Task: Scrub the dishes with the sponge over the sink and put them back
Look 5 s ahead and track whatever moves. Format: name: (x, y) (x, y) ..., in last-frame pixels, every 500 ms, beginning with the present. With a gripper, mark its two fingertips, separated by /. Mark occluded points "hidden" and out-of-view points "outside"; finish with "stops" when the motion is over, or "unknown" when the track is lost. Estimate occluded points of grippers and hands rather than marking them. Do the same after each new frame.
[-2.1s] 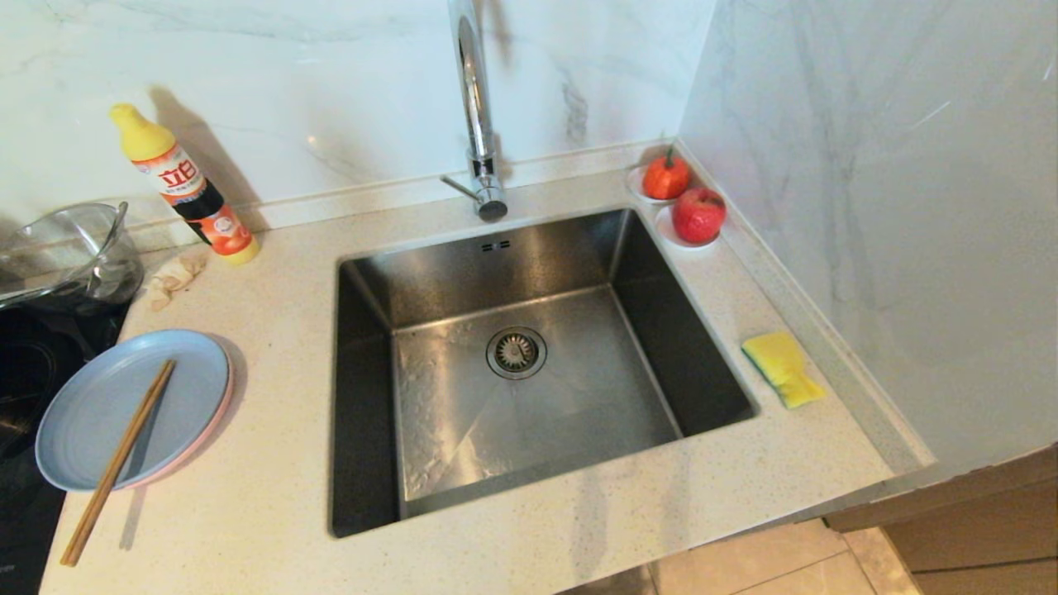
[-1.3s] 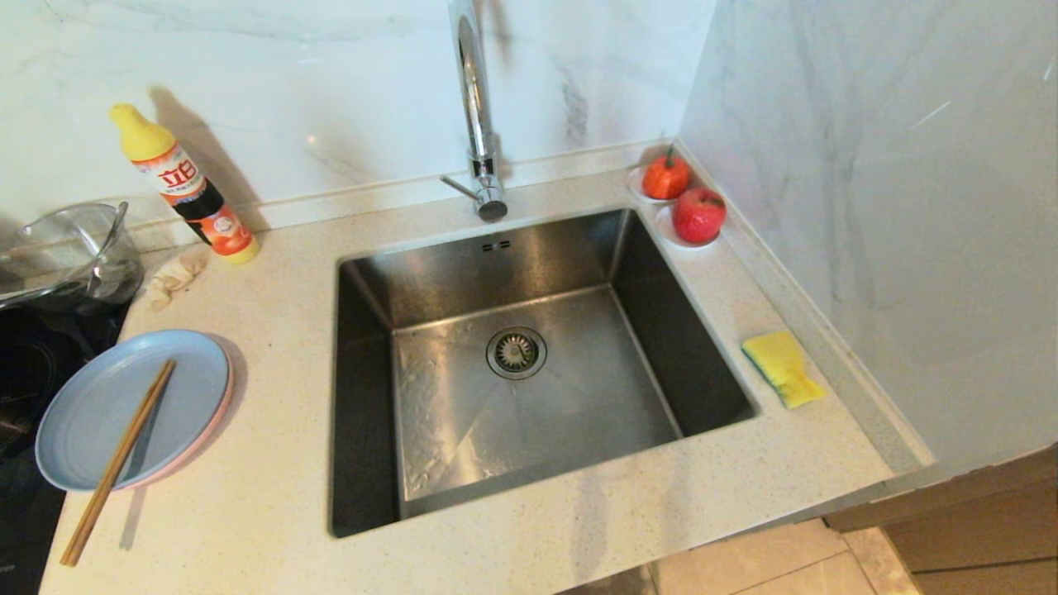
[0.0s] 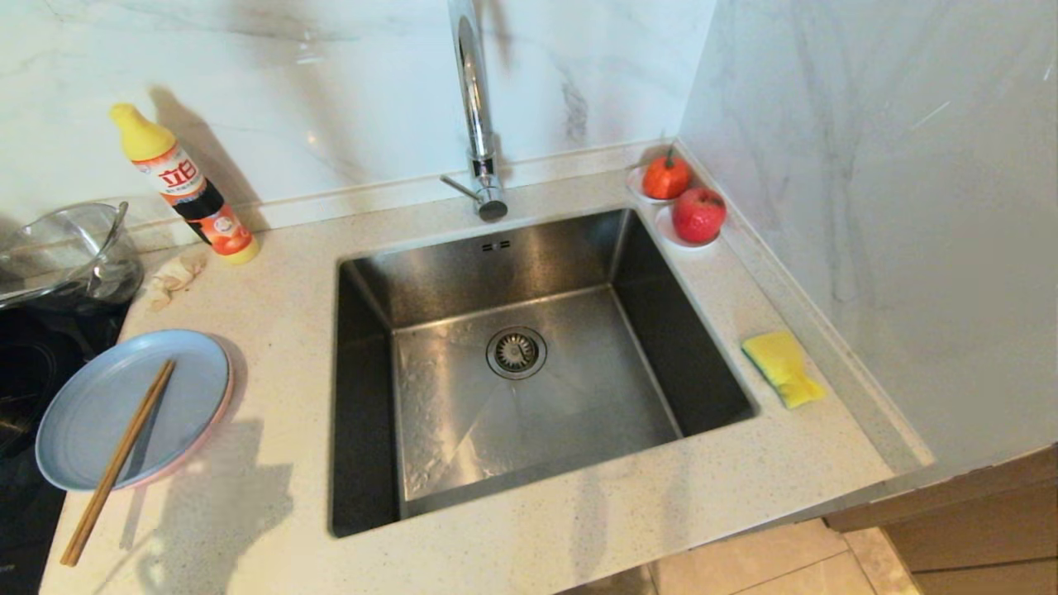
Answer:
robot's left gripper: outside (135, 269)/(137, 269) (181, 257)/(212, 250) (147, 270)/(217, 249) (145, 275)/(225, 246) (162, 273)/(239, 241) (164, 253)/(239, 219) (167, 239)/(240, 208) (176, 227)/(247, 197) (178, 229)/(247, 200) (189, 224)/(244, 201)

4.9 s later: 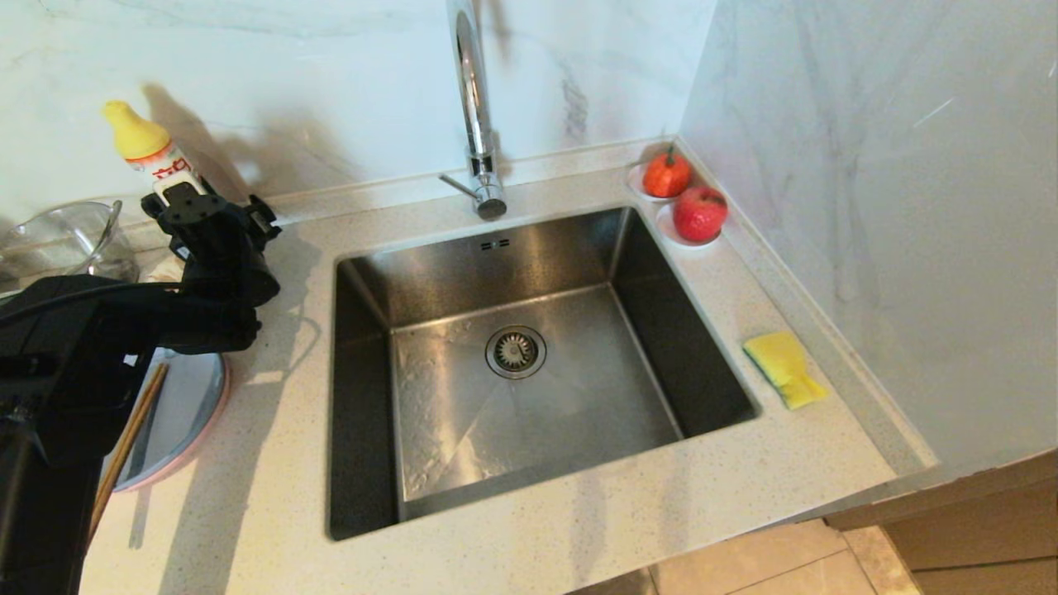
yellow dish soap bottle: (183, 187) (165, 165) (147, 143) (125, 117) (74, 41) (42, 24) (23, 9) (131, 7) (380, 8) (575, 21) (725, 93)
robot's left gripper: (180, 226)/(248, 197) (201, 220)/(234, 206) (193, 210)/(226, 197) (155, 165)/(192, 150) (95, 100)/(144, 84) (38, 35)/(106, 15) outside outside outside (575, 25)/(655, 43) (646, 195)/(704, 230)

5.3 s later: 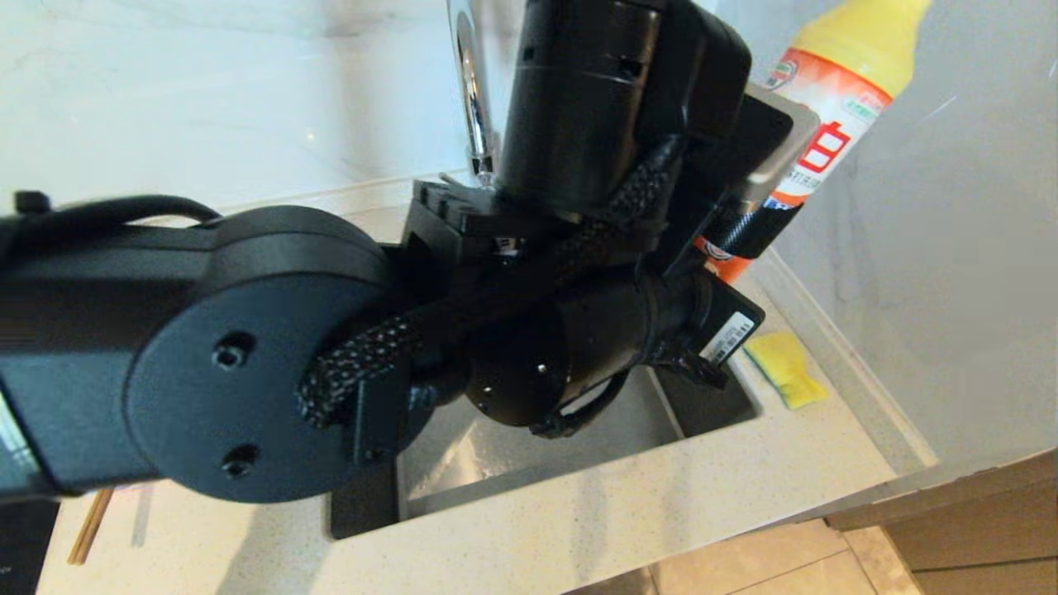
yellow dish soap bottle: (784, 160) (784, 290) (767, 369) (742, 415) (729, 435) (721, 438) (714, 422) (716, 406) (720, 398) (723, 392) (726, 388)
robot's left gripper: (675, 250)/(728, 290) (684, 346)/(725, 393) (652, 399)/(682, 448) (635, 418)/(658, 467) (624, 430)/(641, 476) (628, 431)/(643, 475) (629, 419)/(642, 461) (626, 413)/(638, 453) (632, 413)/(642, 451) (645, 401)/(657, 437) (639, 399)/(650, 434)

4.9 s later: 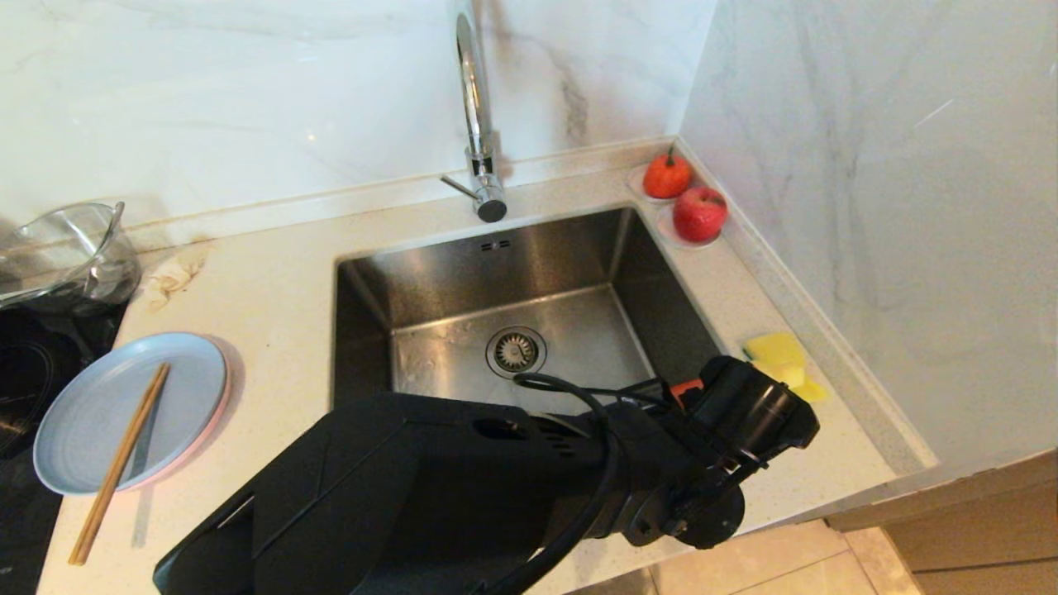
yellow dish soap bottle: (726, 388) (725, 385) (722, 370) (703, 358) (691, 352) (691, 355) (691, 359) (687, 358) (679, 354) (678, 348) (680, 342)
robot's left gripper: (640, 399)/(652, 434) (639, 397)/(651, 433) (637, 380)/(649, 416) (633, 345)/(644, 381) (639, 337)/(647, 373) (640, 342)/(645, 378) (639, 343)/(642, 379) (633, 340)/(634, 376) (627, 332)/(629, 367) (626, 325)/(630, 358) (632, 314)/(632, 347)

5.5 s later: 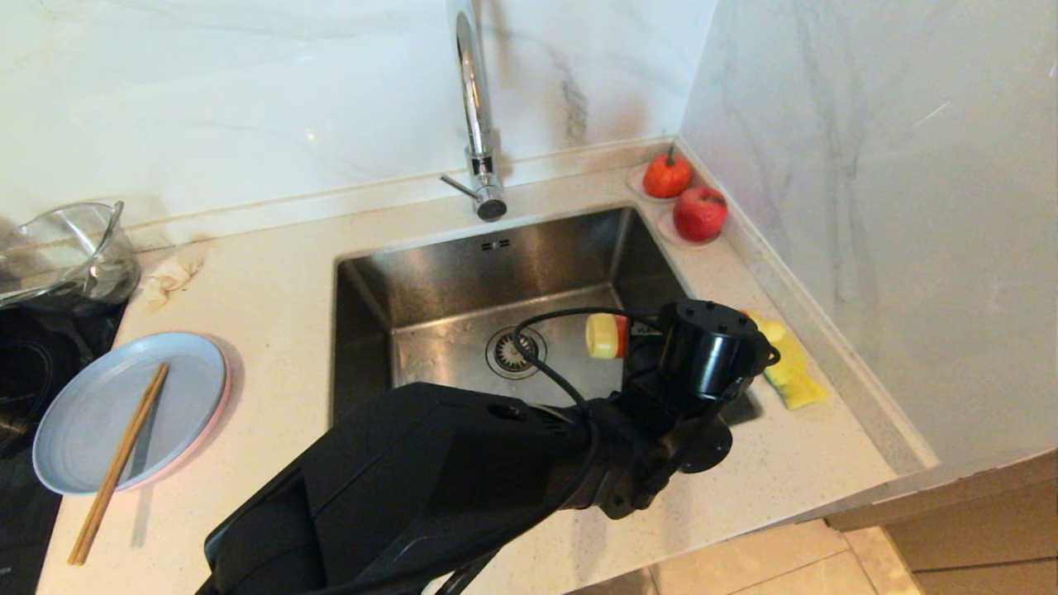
yellow dish soap bottle: (683, 336) (686, 330) (689, 323) (697, 322) (706, 320) (706, 312) (703, 281) (715, 198) (719, 116) hidden hidden
robot's left gripper: (636, 305)/(634, 337) (640, 300)/(634, 332) (642, 289)/(636, 322) (653, 291)/(647, 324) (657, 285)/(652, 319) (656, 283)/(652, 317) (641, 255)/(642, 291) (639, 188)/(649, 231) (602, 89)/(633, 138) outside outside

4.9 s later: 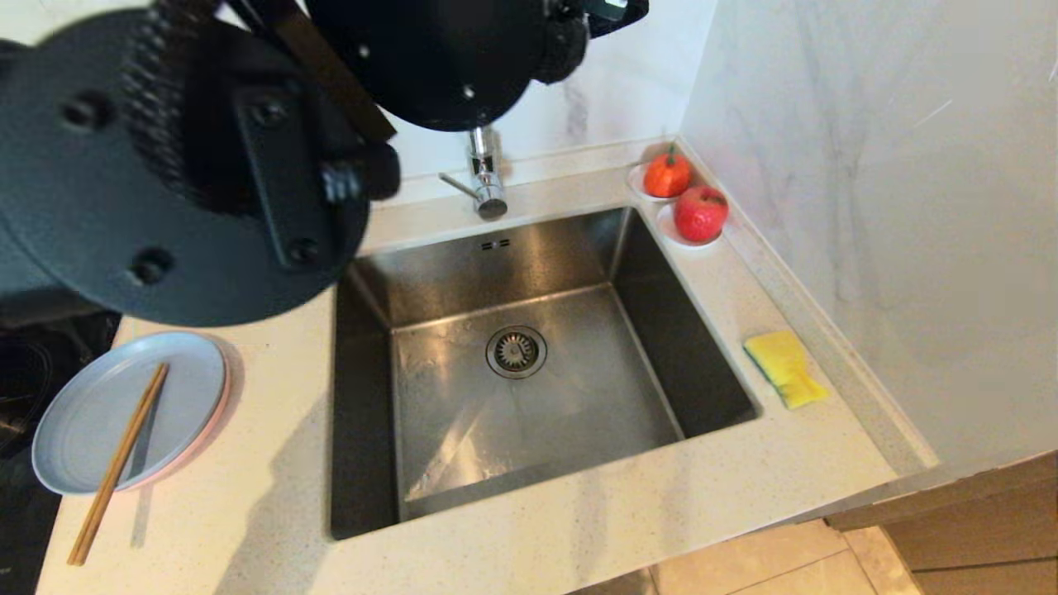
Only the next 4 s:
yellow dish soap bottle: hidden hidden hidden (5, 177) (25, 160) (53, 151) (103, 183) (132, 188) (144, 198)
robot's left gripper: outside outside outside outside outside/(58, 167) (96, 226)/(143, 211) (138, 253)/(179, 238) (154, 246)/(193, 231) (162, 255)/(199, 241)

